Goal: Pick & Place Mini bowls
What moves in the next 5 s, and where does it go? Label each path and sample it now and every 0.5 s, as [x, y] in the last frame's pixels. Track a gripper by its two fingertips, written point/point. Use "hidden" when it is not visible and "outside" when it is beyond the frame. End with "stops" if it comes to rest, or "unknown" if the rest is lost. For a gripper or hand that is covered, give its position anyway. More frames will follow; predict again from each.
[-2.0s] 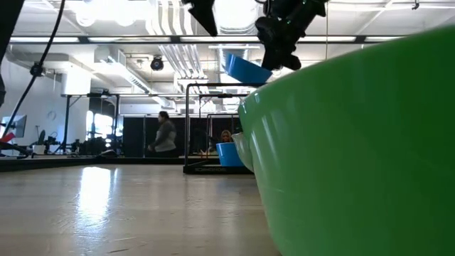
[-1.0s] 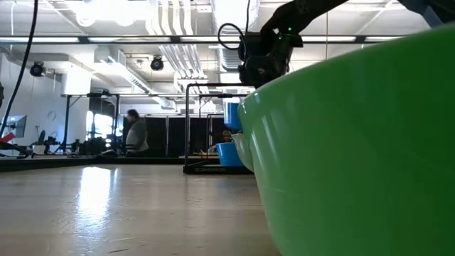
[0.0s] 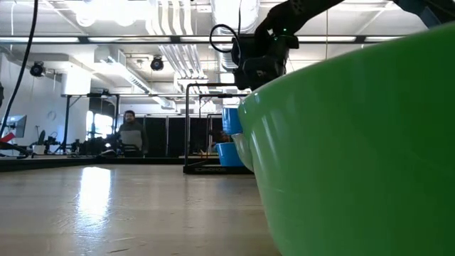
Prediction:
small blue bowl: [242, 121] [241, 121] [239, 120] [238, 124] [236, 137] [236, 139] [236, 141] [236, 144] [236, 147] stops
robot's left gripper: outside outside outside outside outside outside outside outside outside outside [201, 7]/[200, 5]
robot's right gripper: [258, 122]/[258, 122] [256, 121]/[256, 121] [255, 121]/[255, 121] [255, 121]/[255, 121] [254, 118]/[256, 121] [246, 110]/[248, 113] [248, 126]/[248, 126] [246, 113]/[246, 113] [247, 127]/[247, 127] [262, 72]/[262, 72] [294, 42]/[294, 43]

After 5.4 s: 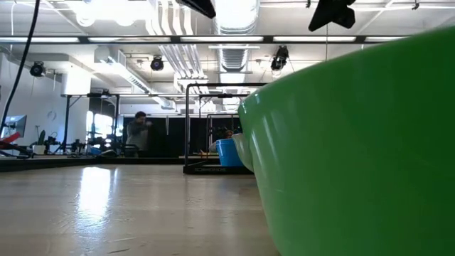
pale green mini bowl: [276, 156] [276, 156] [276, 156] [276, 156] [276, 156] [276, 156] [276, 150] [279, 119] [282, 88] [272, 24] [248, 39]
robot's left gripper: [212, 16]/[211, 12] [220, 53]/[224, 45] [204, 103]/[212, 96] [218, 131]/[227, 124] [227, 133]/[235, 126] [234, 148]/[243, 141] [238, 156]/[246, 151] [236, 157]/[237, 156] [250, 115]/[251, 115] [244, 43]/[244, 43] [228, 46]/[228, 45]
robot's right gripper: [309, 29]/[309, 29] [314, 20]/[314, 20] stops

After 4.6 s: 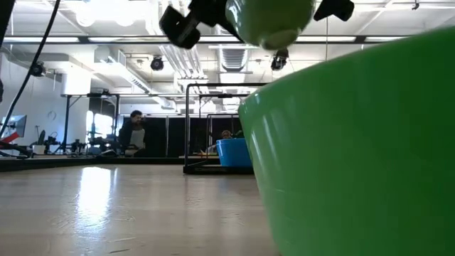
pale green mini bowl: [270, 16] [245, 43] [234, 83] [235, 116] [239, 132] [240, 140] [240, 143] stops
robot's left gripper: [243, 37]/[243, 37] [225, 51]/[225, 51] [211, 85]/[211, 85] [220, 114]/[220, 114] [223, 131]/[223, 131] [224, 135]/[224, 135] [225, 139]/[226, 138] [226, 141]/[228, 140] stops

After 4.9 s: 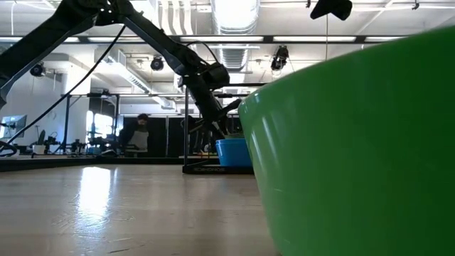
robot's left gripper: [228, 141]/[229, 141] [227, 141]/[230, 140] [227, 140]/[231, 138] [227, 136]/[230, 135] [225, 138]/[228, 136] [227, 137]/[229, 136] [226, 137]/[231, 134] [224, 133]/[229, 130] [226, 122]/[230, 119] [229, 56]/[233, 53] [236, 3]/outside
robot's right gripper: [311, 17]/[311, 17] [311, 17]/[311, 17] [311, 17]/[311, 17] [311, 17]/[311, 17] [311, 17]/[311, 17] [311, 17]/[311, 17] [311, 17]/[311, 17] [311, 17]/[311, 17] [313, 17]/[313, 17] [340, 29]/[340, 29] [381, 56]/[381, 56]

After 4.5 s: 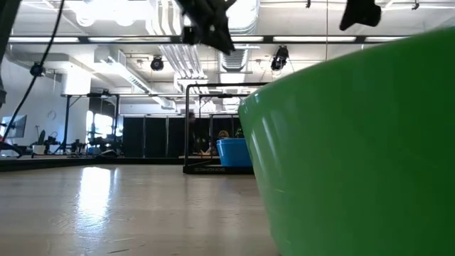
small blue bowl: hidden hidden hidden hidden hidden hidden hidden hidden hidden [298, 71] [273, 79]
robot's left gripper: [229, 56]/[233, 53] [236, 3]/outside outside stops
robot's right gripper: [340, 29]/[340, 29] [381, 56]/[381, 56] [431, 71]/[431, 71] [434, 92]/[436, 93] [430, 129]/[443, 132] [430, 152]/[443, 156] [438, 159]/[446, 161] [433, 119]/[433, 119] [361, 69]/[361, 69] [306, 63]/[306, 63] [282, 73]/[282, 73]

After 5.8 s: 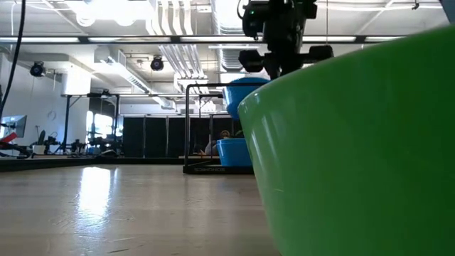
small blue bowl: [248, 99] [245, 117] [240, 123] [235, 128] [232, 135] [232, 140] [232, 142] [232, 149] stops
robot's right gripper: [276, 97]/[276, 97] [276, 113]/[276, 113] [276, 122]/[276, 122] [264, 124]/[264, 124] [265, 123]/[258, 123] [260, 110]/[251, 110] [262, 115]/[257, 115] [265, 104]/[262, 104] [278, 32]/[277, 32] outside outside

